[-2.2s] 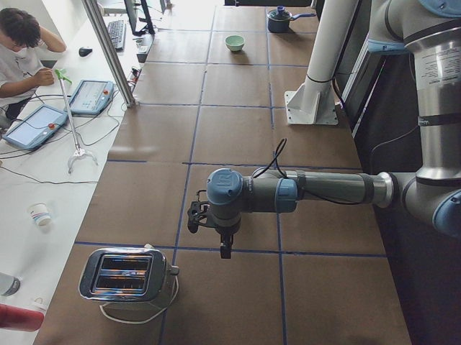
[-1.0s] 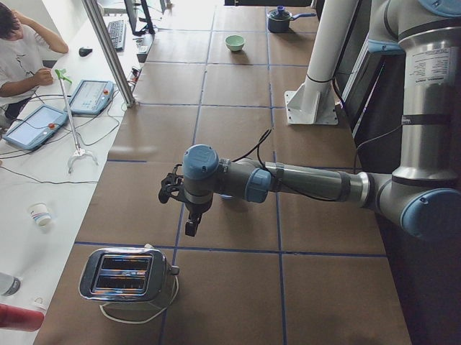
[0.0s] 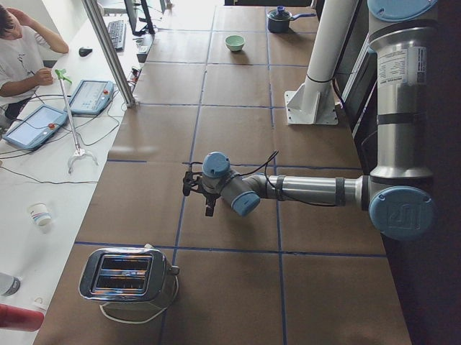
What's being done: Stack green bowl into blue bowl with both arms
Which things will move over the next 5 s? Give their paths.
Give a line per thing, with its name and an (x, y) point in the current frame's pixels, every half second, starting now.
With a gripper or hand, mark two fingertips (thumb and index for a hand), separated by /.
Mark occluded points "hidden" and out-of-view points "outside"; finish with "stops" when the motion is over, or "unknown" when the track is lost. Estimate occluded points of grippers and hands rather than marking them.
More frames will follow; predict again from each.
blue bowl: hidden hidden hidden hidden (212, 121) (231, 96) (233, 98) (234, 100) stops
robot's left gripper: (211, 211)/(214, 191) (223, 207)/(224, 189) (225, 201)/(225, 195) (221, 177)/(221, 177) (215, 130)/(215, 129) (234, 106)/(234, 105) (237, 109)/(237, 108) (236, 110)/(236, 102) (219, 134)/(225, 121) (190, 196)/(202, 177) (211, 249)/(219, 224)
robot's right gripper: (236, 3)/outside (236, 4)/outside (237, 4)/outside (237, 4)/outside (237, 4)/outside (237, 4)/outside (237, 4)/outside (236, 4)/outside (234, 3)/outside (231, 5)/outside (229, 10)/(228, 5)

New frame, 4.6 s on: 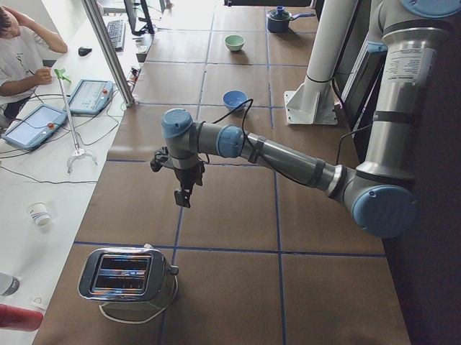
green bowl: (235, 43) (235, 43) (235, 43) (235, 43) (235, 43) (232, 45) (227, 52) (227, 73) (232, 85) (237, 96) (236, 97)
robot's left gripper: (190, 204)/(201, 184) (214, 251)/(223, 226) (220, 251)/(228, 225) (219, 248)/(227, 223) stops
robot's right gripper: (231, 5)/(229, 0) (229, 11)/(228, 6) (232, 24)/(231, 18) (233, 36)/(232, 31) (234, 38)/(233, 36) (233, 38)/(233, 37) (226, 46)/(226, 46) (232, 73)/(232, 73) (239, 87)/(240, 87) (240, 90)/(240, 89) (238, 91)/(239, 89)

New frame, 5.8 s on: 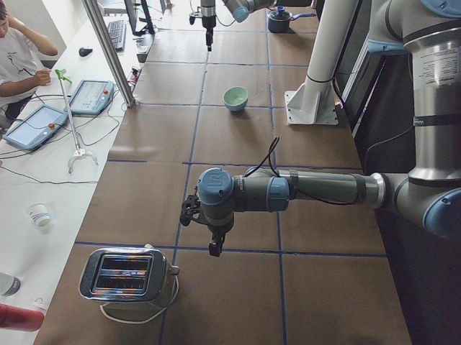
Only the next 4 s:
hand on the left: (50, 70)/(51, 73) (50, 70)/(51, 73) (50, 70)/(51, 73) (50, 70)/(51, 73) (50, 69)/(53, 76) (51, 68)/(57, 79) (52, 67)/(59, 81) stops
hand on the right: (7, 21)/(2, 14) (8, 21)/(5, 15) (14, 26)/(14, 22) (31, 41)/(36, 40) (40, 51)/(46, 52) (44, 59)/(49, 62) (48, 66)/(52, 69) (49, 68)/(55, 69) (50, 69)/(58, 69)
robot's left gripper: (220, 251)/(227, 225) (219, 253)/(227, 227) (227, 258)/(233, 232) stops
robot's right gripper: (210, 52)/(212, 44) (216, 19)/(213, 12) (238, 3)/outside (245, 3)/outside stops

